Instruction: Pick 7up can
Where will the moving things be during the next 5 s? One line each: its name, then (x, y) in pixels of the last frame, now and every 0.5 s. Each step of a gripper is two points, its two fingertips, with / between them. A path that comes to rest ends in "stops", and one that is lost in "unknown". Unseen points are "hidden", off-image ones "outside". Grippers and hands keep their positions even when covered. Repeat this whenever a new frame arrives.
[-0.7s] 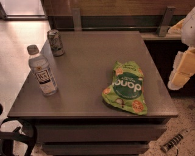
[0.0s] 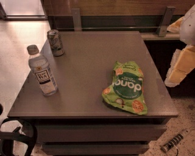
robot gripper: (168, 84)/(168, 29) (148, 77)/(157, 29) (128, 70)/(145, 28) (110, 62)/(134, 26) (96, 55)/(123, 22) (82, 48)/(111, 17) (66, 49)/(97, 21) (58, 49)/(89, 25) (53, 49)/(82, 28) (49, 48)/(76, 30) (45, 48)/(70, 32)

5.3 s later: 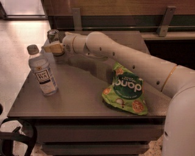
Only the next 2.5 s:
7up can: (56, 43) (55, 43) (53, 44) (52, 44) (52, 39) (52, 33)
robot gripper: (42, 48)/(66, 33) (45, 45)/(59, 36) (46, 44)/(53, 37) (45, 44)/(51, 38) (44, 38)/(51, 32) (44, 33)/(51, 26)

